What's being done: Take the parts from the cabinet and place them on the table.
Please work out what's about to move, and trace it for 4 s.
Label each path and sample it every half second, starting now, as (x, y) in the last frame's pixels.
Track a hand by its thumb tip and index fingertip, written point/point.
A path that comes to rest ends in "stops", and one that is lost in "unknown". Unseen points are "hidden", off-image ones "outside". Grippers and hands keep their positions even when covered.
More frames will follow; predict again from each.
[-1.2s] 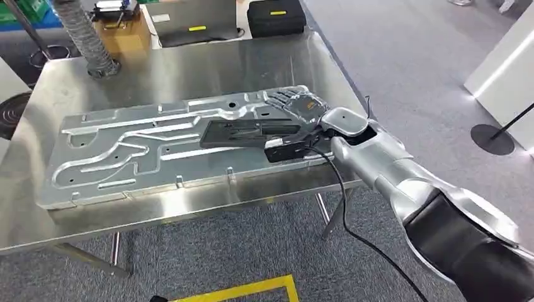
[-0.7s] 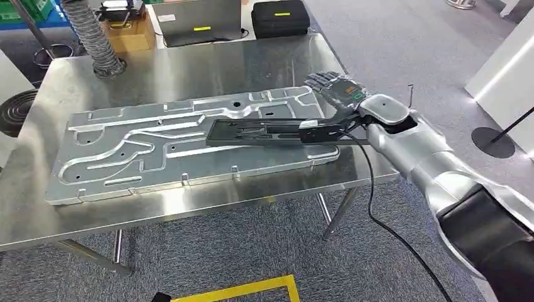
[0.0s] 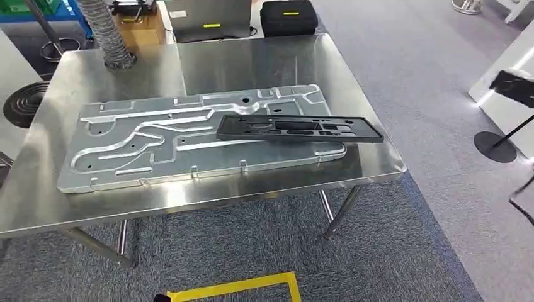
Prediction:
right five-fingered robot hand: outside (514, 229)/(517, 199) (461, 258)/(465, 234) outside outside outside outside outside outside

